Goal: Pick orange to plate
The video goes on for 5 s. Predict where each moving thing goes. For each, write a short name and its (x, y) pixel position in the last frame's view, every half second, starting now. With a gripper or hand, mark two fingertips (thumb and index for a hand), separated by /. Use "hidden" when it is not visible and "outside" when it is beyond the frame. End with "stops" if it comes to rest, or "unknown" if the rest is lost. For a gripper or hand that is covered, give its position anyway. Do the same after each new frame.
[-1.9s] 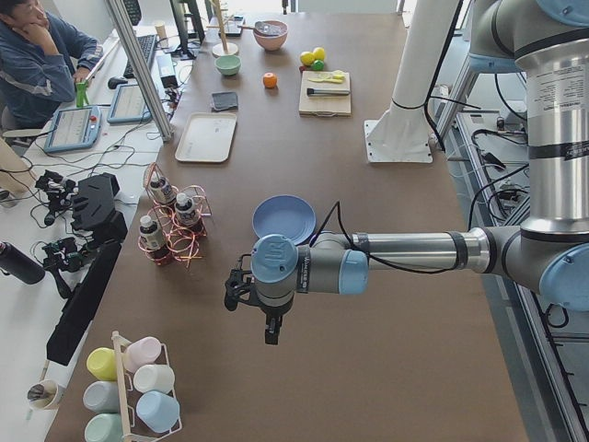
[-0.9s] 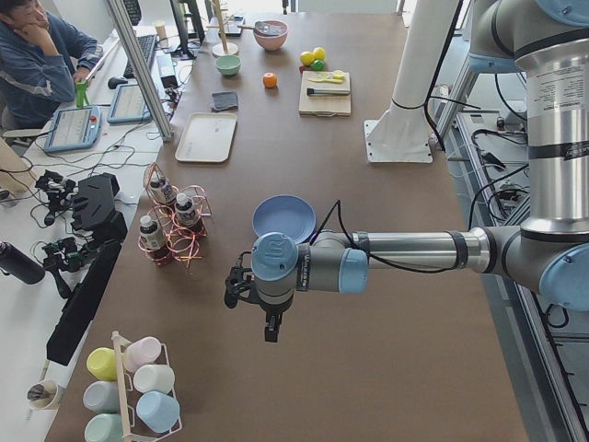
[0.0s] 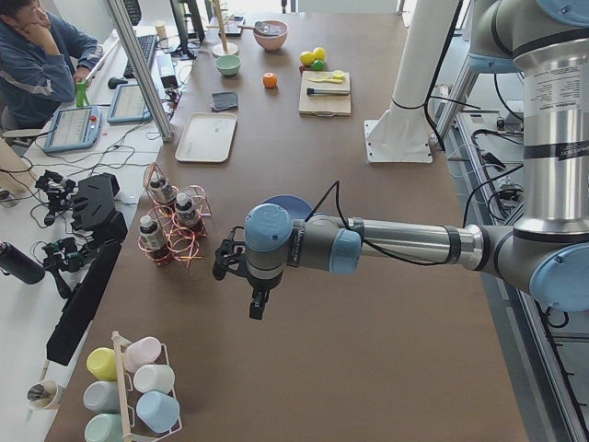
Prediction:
blue plate: (284, 220) (284, 220) (284, 220) (284, 220) (284, 220) (284, 220) (282, 195) (278, 165) (274, 135) stops
human hand on the left: (15, 29)/(25, 27) (15, 29)/(25, 27) (16, 29)/(25, 27) (17, 30)/(26, 26) (18, 31)/(26, 26) (19, 31)/(27, 26) (20, 32)/(28, 26) (22, 34)/(29, 27) (23, 35)/(29, 28) (26, 35)/(32, 27) (31, 36)/(35, 27)
robot's left gripper: (259, 313)/(267, 280) (235, 299)/(248, 268) (234, 278)/(250, 250) (256, 265)/(262, 239) (270, 258)/(274, 233) (274, 252)/(277, 236) (275, 237)/(275, 235) (266, 186)/(266, 186) (275, 155)/(275, 154) (273, 159)/(273, 149) (260, 183)/(263, 161)
robot's right gripper: (285, 13)/(286, 6) (281, 11)/(282, 4) (277, 16)/(276, 9) (276, 28)/(276, 20) (277, 29)/(276, 22) (277, 29)/(276, 21) (276, 29)/(275, 22) (276, 31)/(275, 23) (276, 31)/(275, 23) (276, 33)/(275, 25) (272, 41)/(272, 33)

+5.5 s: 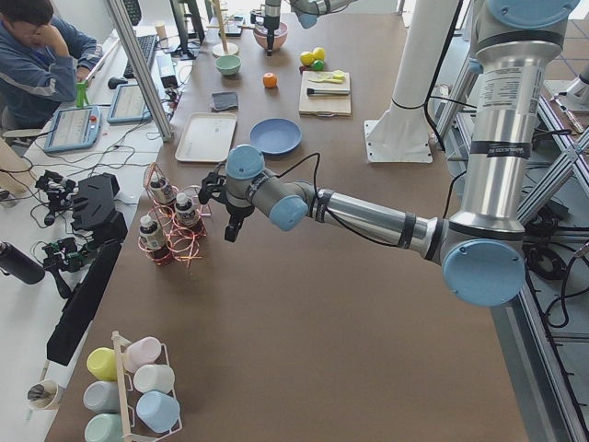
orange: (270, 80) (270, 80) (270, 80) (270, 80) (270, 86) (270, 97) (270, 109) (273, 122) (276, 131) stops
human hand on the left: (35, 37)/(39, 27) (33, 37)/(37, 27) (31, 37)/(36, 27) (27, 33)/(36, 23) (24, 31)/(34, 22) (22, 32)/(31, 24) (20, 32)/(28, 26) (26, 31)/(34, 19) (30, 28)/(38, 12) stops
robot's left gripper: (233, 237)/(243, 212) (208, 280)/(228, 250) (229, 318)/(249, 286) (236, 324)/(255, 291) stops
robot's right gripper: (269, 55)/(270, 47) (271, 65)/(271, 56) (269, 79)/(269, 69) (267, 85)/(268, 75) (268, 87)/(269, 78) (264, 91)/(265, 82) (263, 108)/(267, 99) (268, 132)/(273, 122) (274, 140)/(279, 129) (273, 140)/(279, 127) (255, 120)/(261, 108)

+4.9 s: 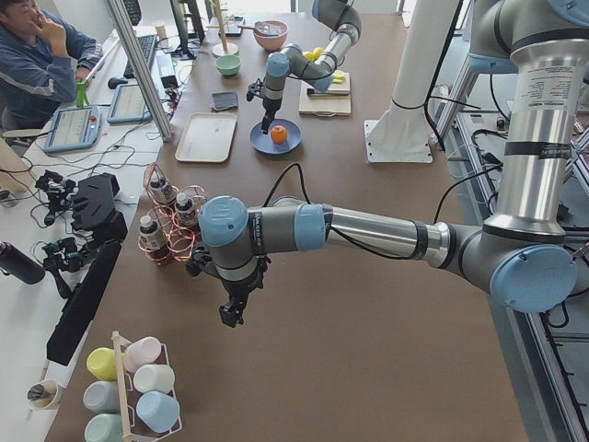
robot's right gripper: (260, 128)/(266, 115) (247, 75)/(250, 64) (264, 28)/(261, 18) (280, 6)/outside (289, 5)/outside stops

